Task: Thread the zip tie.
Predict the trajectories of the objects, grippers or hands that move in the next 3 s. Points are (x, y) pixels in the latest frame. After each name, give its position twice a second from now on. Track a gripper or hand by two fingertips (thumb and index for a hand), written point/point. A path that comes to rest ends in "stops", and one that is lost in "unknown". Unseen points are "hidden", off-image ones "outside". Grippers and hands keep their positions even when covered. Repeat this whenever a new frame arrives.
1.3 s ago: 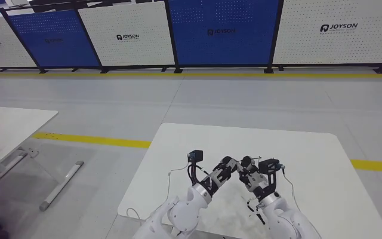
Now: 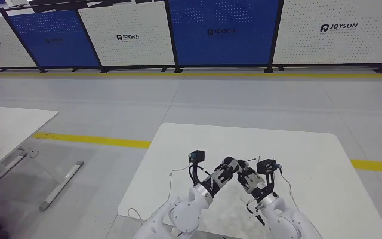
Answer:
black zip tie: (244, 161) (243, 162) (241, 163) (237, 164) (234, 163) (231, 159) (224, 154)
robot's left gripper: (237, 159)/(237, 159) (239, 160)/(239, 160) (239, 159)/(239, 159) (238, 158)/(238, 158) (238, 159)/(239, 159) (232, 153)/(232, 153) (223, 150)/(223, 150)
robot's right gripper: (234, 162)/(234, 162) (233, 163)/(233, 163) (232, 163)/(233, 163) (231, 163)/(232, 163) (231, 162)/(231, 162) (227, 164)/(241, 160) (267, 159)/(283, 159)

